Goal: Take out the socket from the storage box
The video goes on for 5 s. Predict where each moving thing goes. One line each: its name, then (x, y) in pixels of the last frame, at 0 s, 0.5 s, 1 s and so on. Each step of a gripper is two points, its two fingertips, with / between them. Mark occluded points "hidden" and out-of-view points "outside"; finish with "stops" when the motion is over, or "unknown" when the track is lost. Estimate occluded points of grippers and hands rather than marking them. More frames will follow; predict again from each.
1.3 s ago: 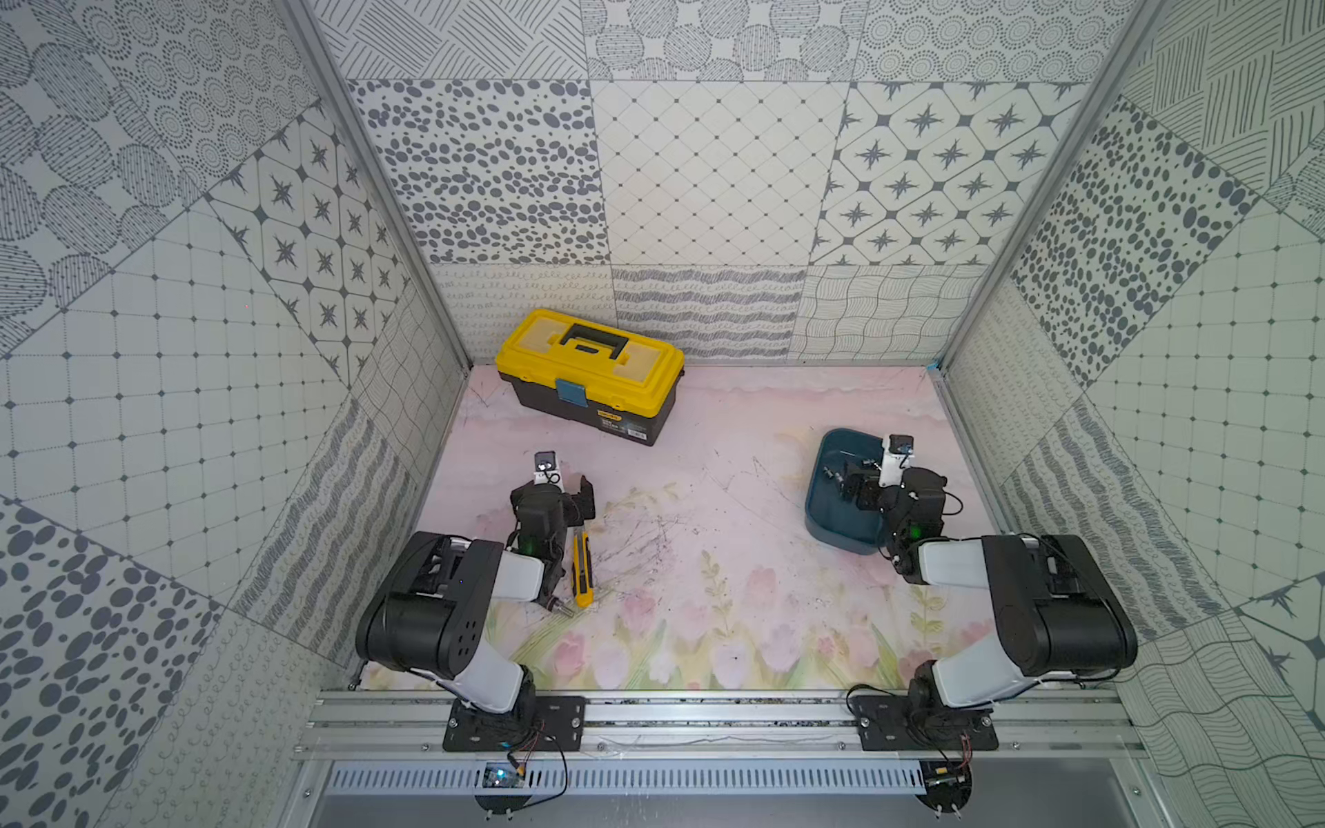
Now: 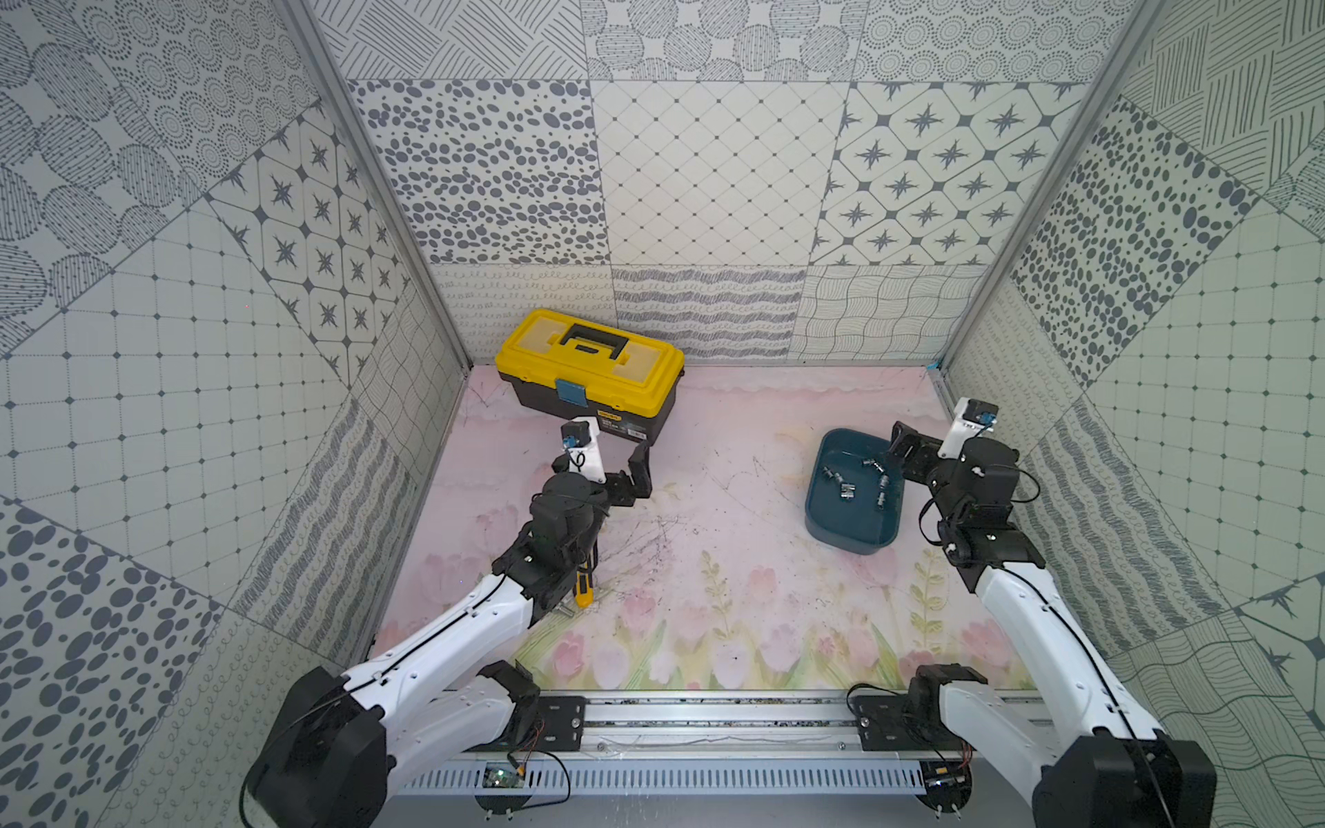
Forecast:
teal storage box: (853, 491) (855, 491) (856, 491) (848, 494) (801, 512) (754, 530) (729, 532) stops
small metal socket: (847, 491) (848, 491) (850, 491) (842, 494) (797, 511) (752, 528) (727, 531) (723, 533) (723, 534) hidden hidden
small metal socket: (832, 474) hidden hidden hidden hidden hidden (735, 534) hidden hidden hidden hidden
small metal socket: (882, 497) (883, 497) (885, 497) (877, 500) (830, 514) (783, 528) (753, 530) hidden hidden hidden hidden
small metal socket: (882, 480) (883, 480) (885, 480) (876, 483) (828, 498) (781, 513) hidden hidden hidden hidden hidden
left gripper: (586, 449)/(642, 445) (669, 471)/(710, 466) (753, 492)/(778, 486) (811, 513)/(823, 508) (767, 534)/(779, 531) (723, 555)/(735, 555) (690, 556)/(704, 555) (667, 544)/(680, 550) (646, 527)/(659, 544) stops
right gripper: (892, 455)/(898, 424) (894, 468)/(904, 438) (897, 481)/(909, 452) (888, 492)/(902, 465) (836, 497)/(845, 472) (785, 503)/(789, 478) (733, 515)/(735, 494) (720, 522)/(729, 509) (717, 529)/(734, 525) stops

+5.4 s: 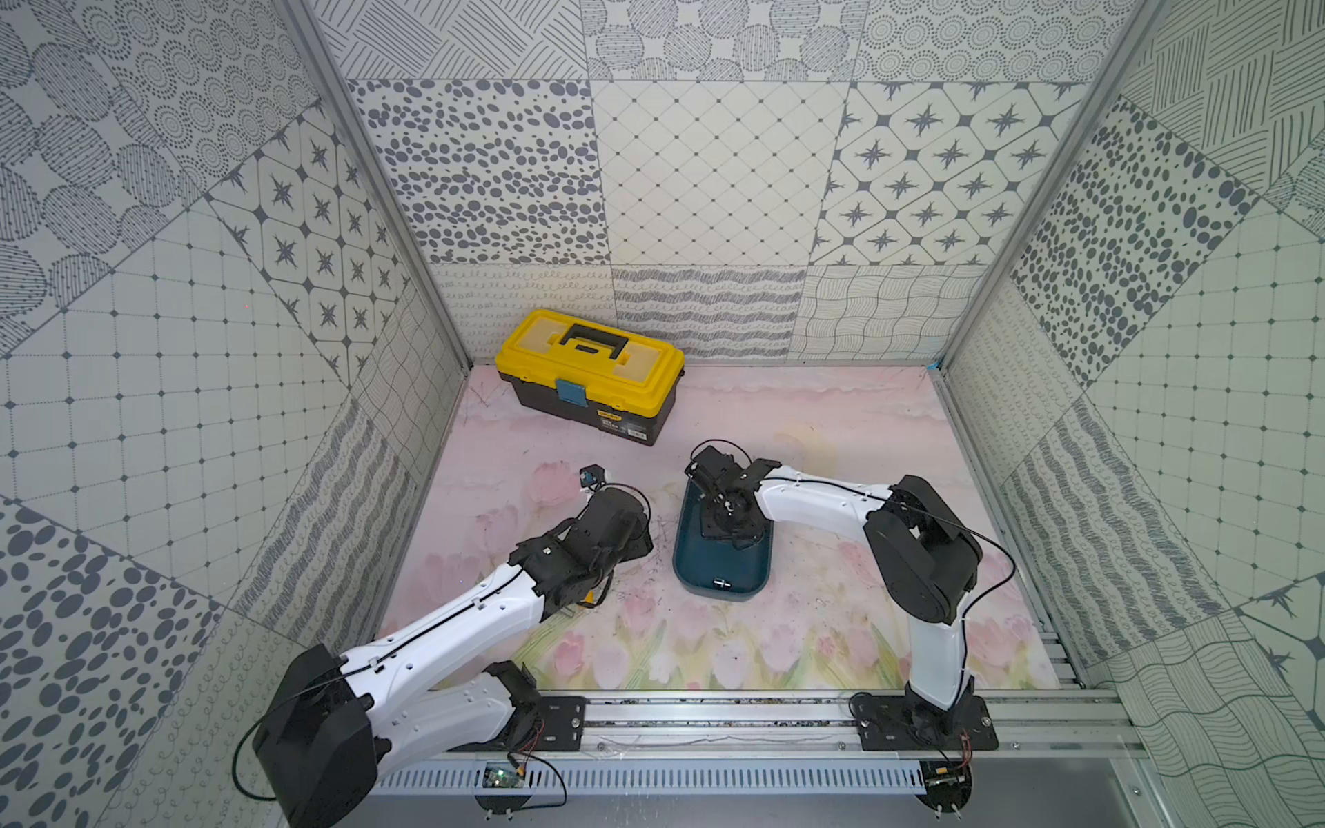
left gripper: (638, 526)/(650, 546) (639, 526)/(651, 546) (640, 526)/(652, 545) (649, 525)/(659, 544) (660, 524)/(667, 543) (665, 524)/(672, 542) (667, 524)/(673, 542) (689, 522)/(693, 540) (739, 524)/(737, 542) (737, 542)/(725, 559) (734, 541)/(719, 555)
right gripper: (723, 534)/(731, 532) (731, 513)/(737, 509) (740, 493)/(744, 487) (763, 495)/(769, 491) (790, 504)/(798, 501) (800, 509)/(810, 506) (799, 511)/(812, 507) (814, 495)/(818, 476) (820, 501)/(828, 478) stops

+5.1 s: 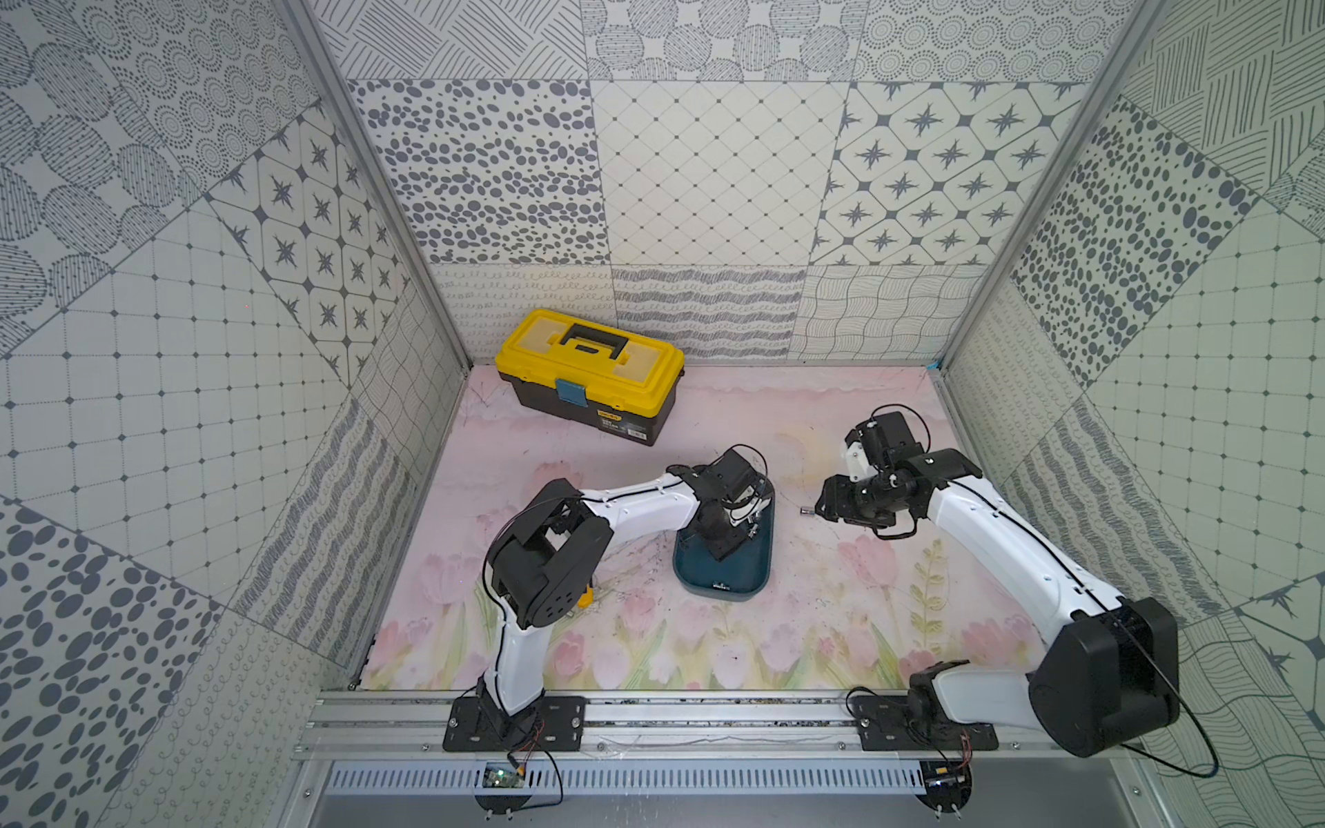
left gripper: (733, 540)/(718, 555) (728, 529)/(714, 544) (723, 518)/(710, 534) (710, 503)/(698, 520) (741, 520)/(729, 536) (744, 527)/(730, 537) (744, 532)/(732, 537) (737, 528)/(729, 532) (704, 515)/(696, 520) (673, 517)/(665, 520) (644, 517)/(636, 520)
right gripper: (816, 509)/(826, 486) (816, 508)/(826, 486) (816, 508)/(826, 485) (814, 507)/(826, 484) (812, 507)/(824, 484) (812, 508)/(824, 486) (812, 509)/(824, 486) (810, 508)/(822, 486) (802, 509)/(815, 487) (789, 511)/(800, 489) (776, 513)/(786, 490)

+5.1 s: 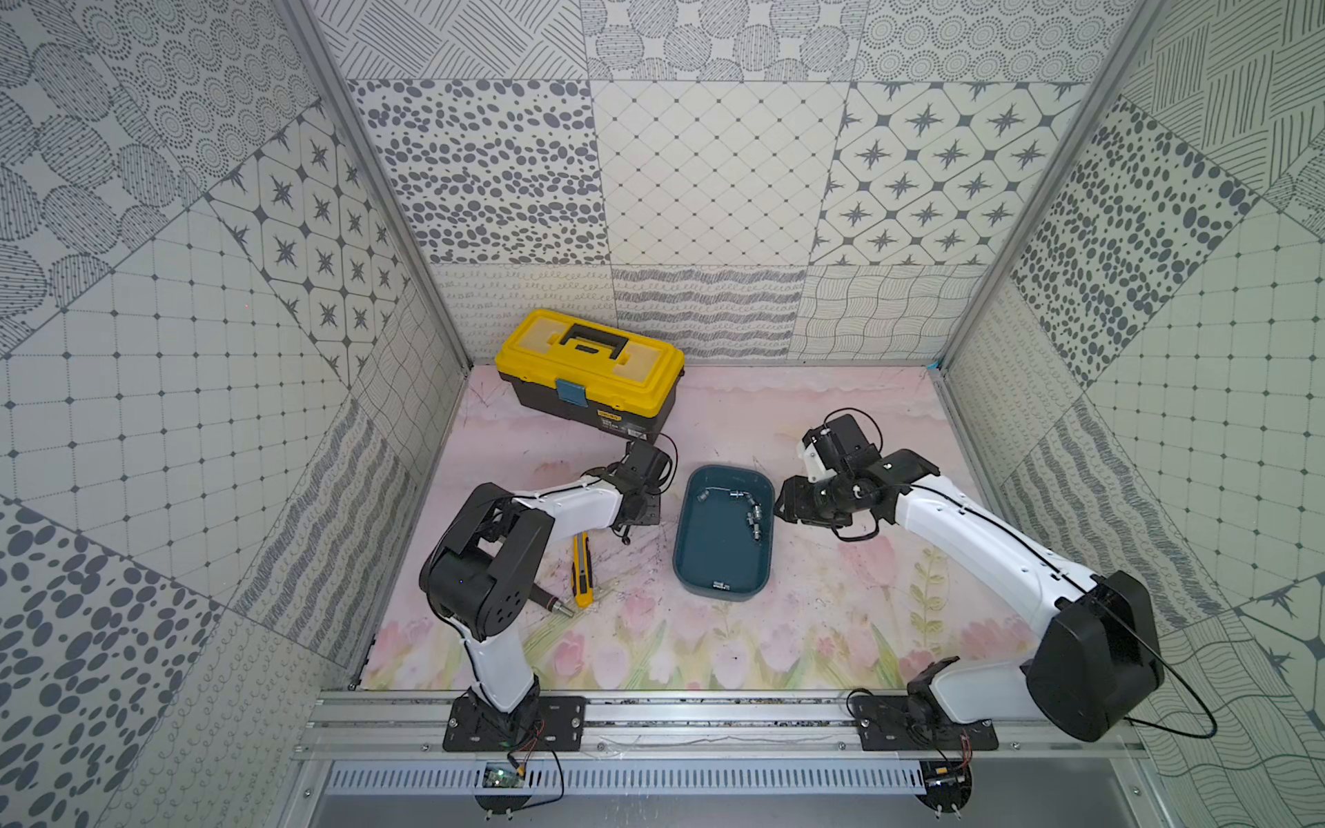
right gripper: (776, 511)/(785, 489) (775, 510)/(780, 487) (752, 514)/(756, 493) (726, 525)/(737, 515) (717, 531)/(735, 530) (721, 529)/(740, 530) (723, 528)/(741, 530) (737, 526)/(749, 524) (741, 524)/(752, 522) (743, 502)/(750, 496) (799, 497)/(805, 491)

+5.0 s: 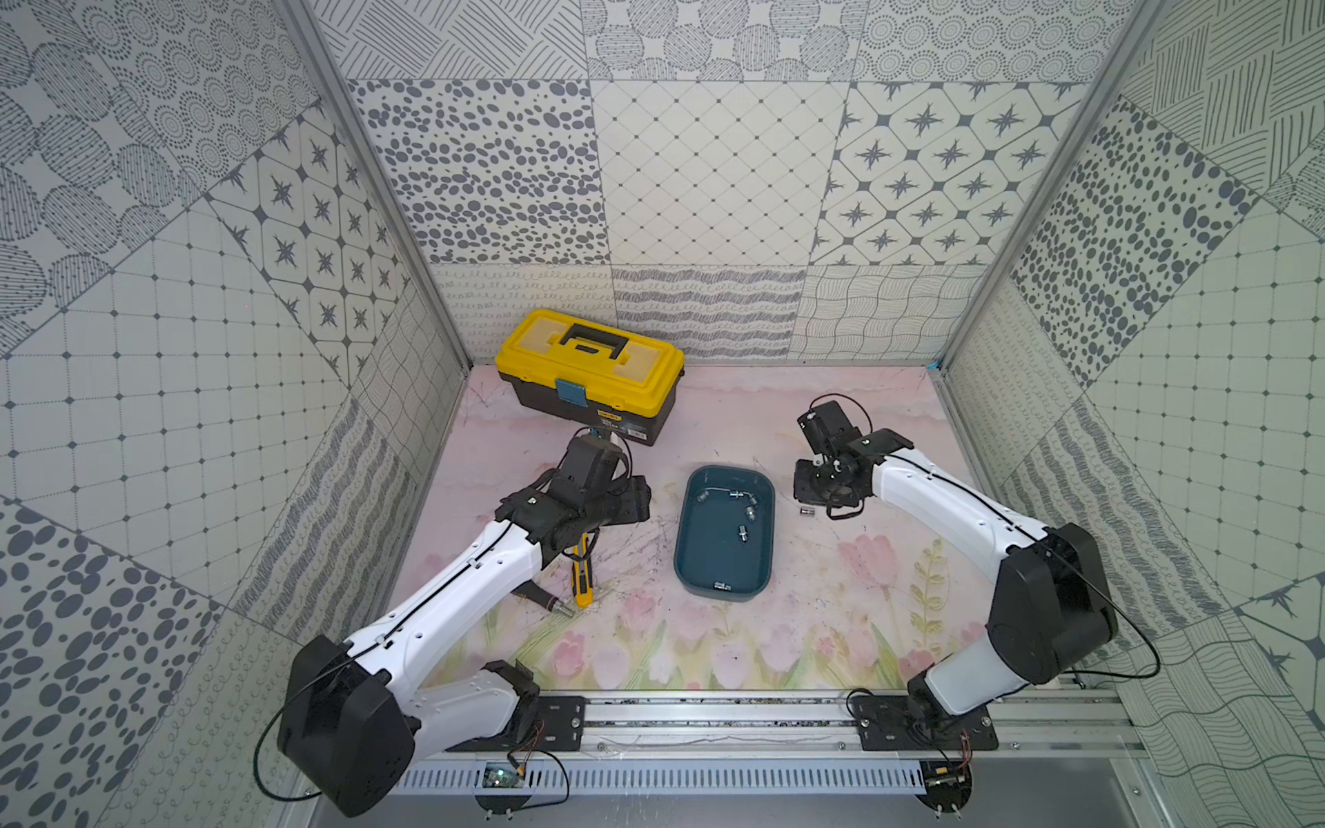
left gripper: (646, 497)/(646, 517) (648, 493)/(648, 513) (651, 493)/(651, 513) (654, 493)/(654, 513) (656, 493)/(656, 513) (689, 499)/(687, 520) (747, 511)/(743, 532) (753, 516)/(742, 529) stops
right gripper: (799, 497)/(805, 491) (822, 520)/(830, 515) (822, 520)/(832, 516) (822, 520)/(834, 517) (822, 520)/(836, 517) (830, 495)/(836, 472) stops

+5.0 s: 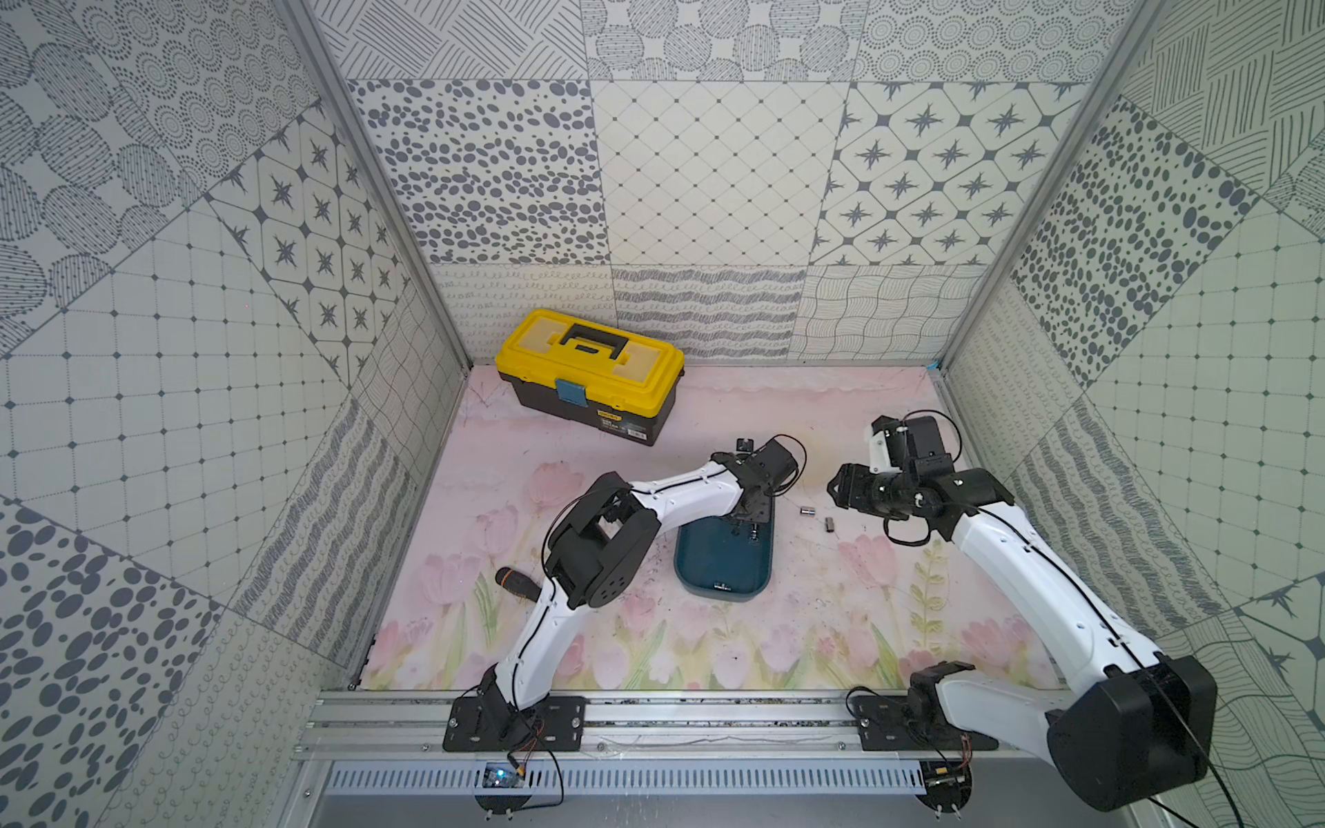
left gripper: (756, 522)/(745, 524) (752, 515)/(741, 517) (703, 492)/(693, 494) (654, 486)/(644, 489) (654, 494)/(643, 497) (655, 499)/(643, 502) (659, 490)/(647, 496) (663, 481)/(651, 489) (669, 479)/(658, 492) (664, 503)/(659, 519) (662, 510)/(658, 527)
right gripper: (830, 495)/(841, 472) (830, 495)/(841, 472) (826, 495)/(839, 472) (824, 495)/(836, 472) (822, 494)/(835, 471) (817, 493)/(831, 471) (802, 497)/(813, 474) (788, 500)/(795, 477) (765, 507)/(768, 483) (724, 521)/(732, 506) (716, 530)/(733, 528)

